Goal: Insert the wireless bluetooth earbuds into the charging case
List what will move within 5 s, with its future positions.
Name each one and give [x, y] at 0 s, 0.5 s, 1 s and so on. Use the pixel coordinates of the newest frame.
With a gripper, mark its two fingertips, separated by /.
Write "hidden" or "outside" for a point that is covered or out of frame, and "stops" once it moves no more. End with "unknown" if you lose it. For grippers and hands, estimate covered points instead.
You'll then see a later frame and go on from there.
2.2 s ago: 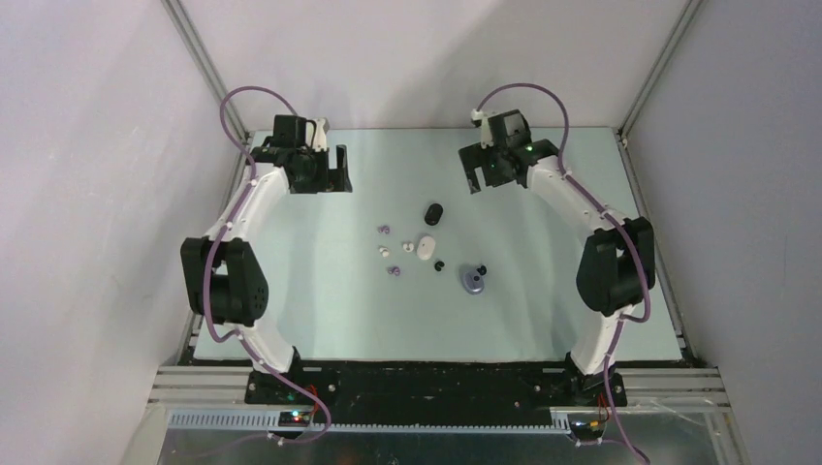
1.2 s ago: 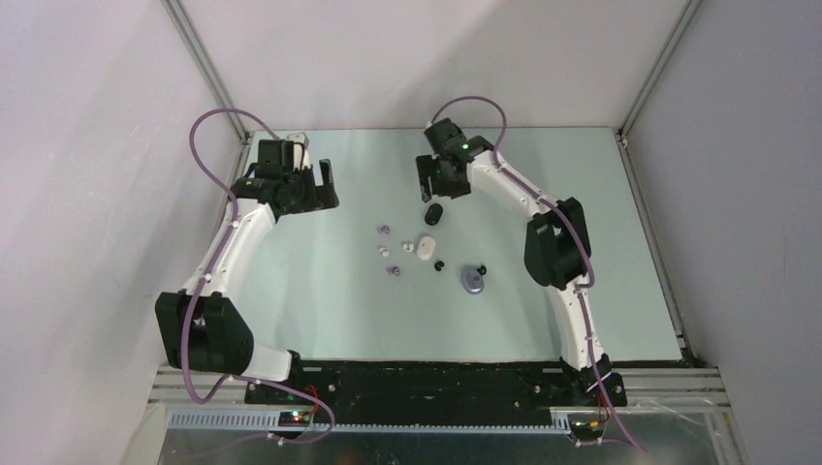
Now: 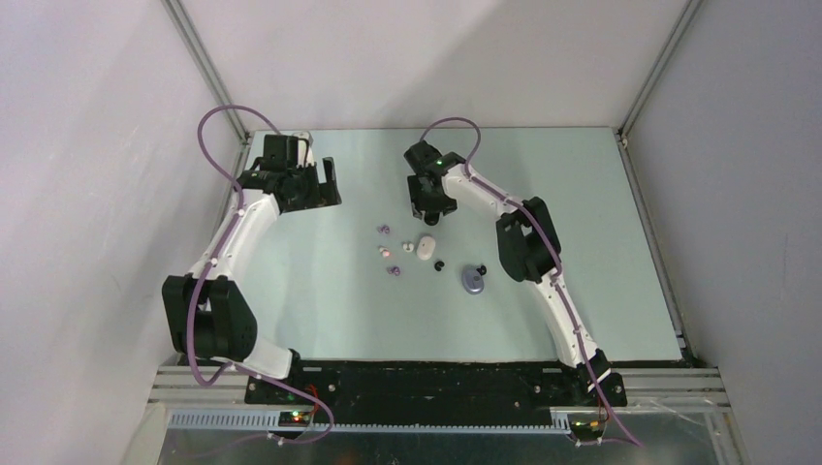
black charging case: [434, 213] [434, 213] [434, 213] [435, 213] [440, 214] [425, 194] [397, 164] [396, 164] [395, 165] [396, 170] [397, 174]
robot's left gripper: [306, 205]/[340, 199] [307, 201]/[341, 196] [308, 196]/[341, 190] [308, 196]/[342, 190] [321, 193]/[352, 189] [379, 170]/[390, 171] [398, 165]/[405, 167] [399, 168]/[407, 169] [402, 169]/[405, 170] [399, 175]/[402, 179] [396, 169]/[397, 177]
robot's right gripper: [423, 216]/[445, 213] [428, 219]/[446, 212] [431, 219]/[446, 212] [435, 223]/[446, 215] [439, 224]/[448, 214] [421, 182]/[426, 166] [409, 173]/[414, 157] [406, 173]/[410, 157] [405, 177]/[409, 160] [425, 172]/[436, 144] [423, 185]/[424, 161]

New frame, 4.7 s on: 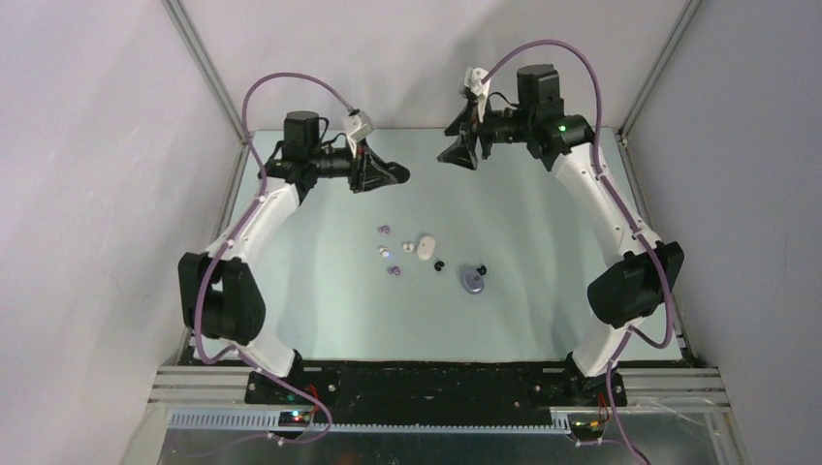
black charging case: [397, 172] [398, 177] [398, 181] [397, 181] [396, 172] [397, 168] [398, 158] [387, 160] [376, 161] [371, 165] [369, 169]
robot's left gripper: [395, 173]/[398, 179] [396, 173]/[397, 182] [396, 179]/[397, 188] [397, 180]/[397, 188] [395, 173]/[396, 182] [395, 171]/[397, 179] [396, 162]/[397, 168] [385, 164]/[388, 168] [376, 167]/[379, 171] [370, 172]/[374, 176] [369, 176]/[373, 179]
robot's right gripper: [437, 159]/[443, 135] [414, 198]/[413, 174] [405, 186]/[407, 168] [400, 187]/[402, 172] [404, 173]/[407, 159] [409, 165]/[414, 149] [444, 169]/[450, 150] [477, 245]/[478, 241] [451, 254]/[450, 252] [434, 258]/[433, 257] [433, 260]/[432, 258]

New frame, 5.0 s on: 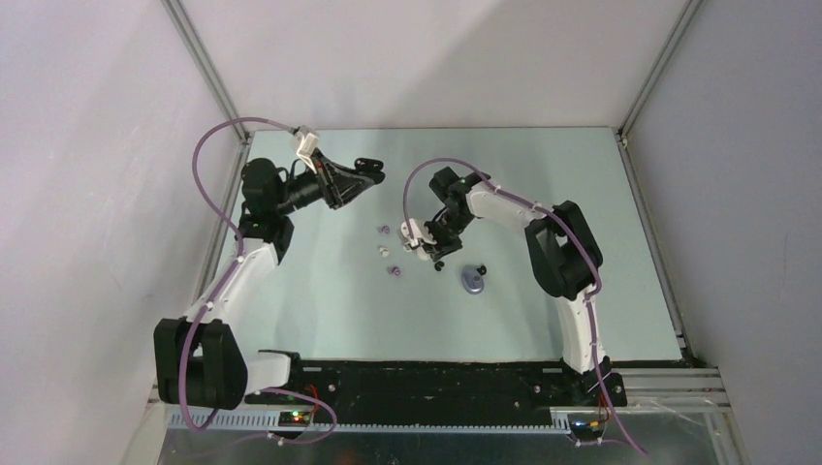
black charging case: [369, 170] [369, 171] [367, 171] [367, 172] [367, 171] [371, 166] [393, 157] [399, 157] stops
black earbud: [439, 266] [439, 266] [439, 266] [439, 266] [442, 267] [444, 245] [421, 168] [409, 151] [401, 156] stops
robot's left gripper: [368, 176]/[372, 179] [367, 176]/[371, 179] [367, 177]/[371, 180] [367, 177]/[371, 180] [367, 177]/[371, 180] [371, 172]/[375, 176] [397, 158]/[399, 162] [399, 165]/[401, 170] stops
robot's right gripper: [434, 260]/[433, 259] [437, 264]/[434, 261] [439, 265]/[436, 260] [440, 266]/[435, 260] [442, 268]/[439, 264] [443, 243]/[443, 243] [434, 145]/[434, 145] [403, 146]/[403, 146] [398, 155]/[398, 155] [396, 154]/[396, 154] [392, 160]/[393, 157]

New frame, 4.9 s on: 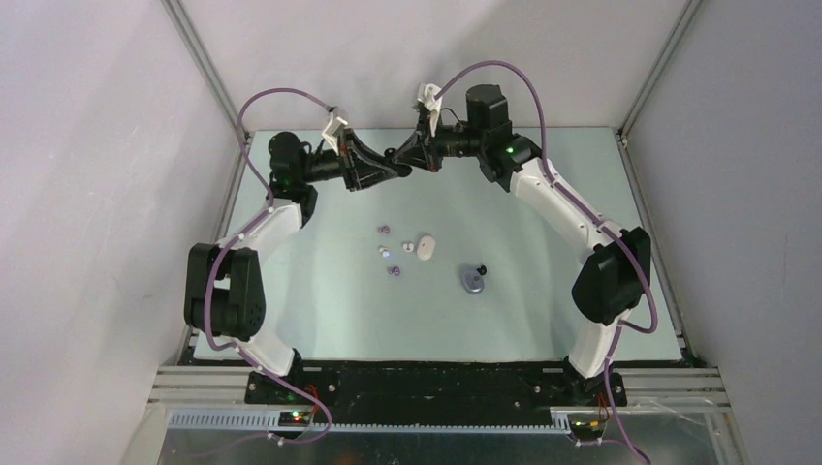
black earbud: [482, 270] [482, 270] [482, 270] [482, 270] [482, 270] [482, 270] [482, 270] [479, 269] [461, 199] [423, 177] [403, 177]
robot's right gripper: [392, 158]/[393, 158] [416, 157]/[419, 142] [476, 244]/[476, 243] [488, 273]/[488, 273] [484, 271]/[484, 270] [484, 272]/[483, 271] [484, 275]/[481, 270] [477, 266]/[476, 264] [465, 202]/[465, 201] [425, 174]/[426, 174] [403, 175]/[403, 174]

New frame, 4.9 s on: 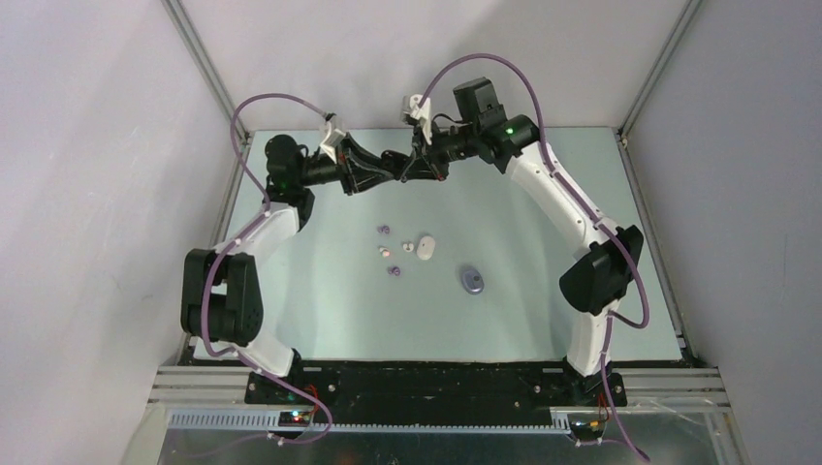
robot's right gripper: [403, 175]/[403, 175] [404, 171]/[404, 170] [407, 168]/[407, 168] [405, 174]/[405, 174] [401, 174]/[401, 174] [399, 177]/[399, 176] [403, 178]/[404, 166] [399, 171]/[403, 154] [394, 173]/[399, 158] [389, 164]/[394, 150] [390, 166]/[395, 152]

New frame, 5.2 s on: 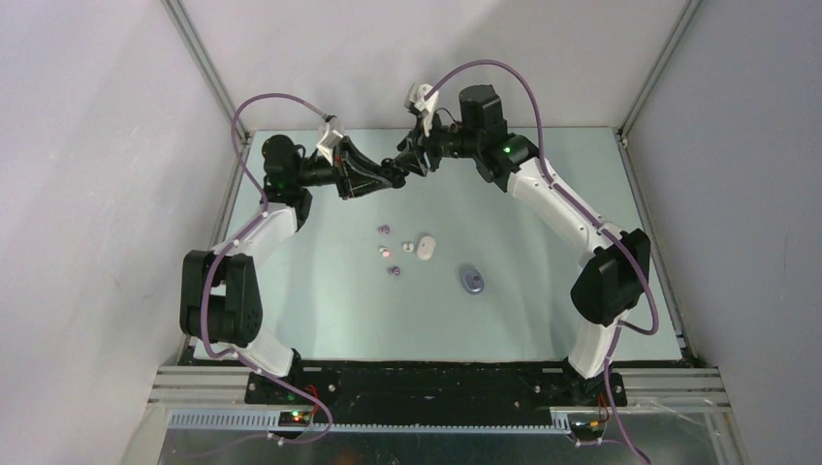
black charging case: [393, 172] [394, 171] [392, 169] [384, 167] [359, 188] [347, 220] stops
white charging case: [425, 248] [425, 248] [425, 248] [425, 248] [425, 248] [425, 248] [425, 248] [426, 249] [424, 243] [419, 225] [415, 209]
robot's left gripper: [392, 176]/[392, 182] [392, 175]/[392, 181] [392, 172]/[392, 178] [388, 162]/[390, 164] [352, 191]/[357, 189] [348, 222]/[353, 219] [327, 232]/[346, 221] [317, 222]/[337, 214] [328, 200]/[347, 199] [387, 194]/[389, 219] [405, 200]/[402, 223]
robot's right gripper: [392, 162]/[398, 148] [407, 165]/[412, 144] [392, 185]/[394, 161] [394, 181]/[403, 155] [430, 206]/[431, 193] [438, 239]/[432, 228] [438, 256]/[423, 241] [434, 253]/[421, 242] [429, 241]/[422, 230] [432, 210]/[431, 201] [420, 216]/[416, 203]

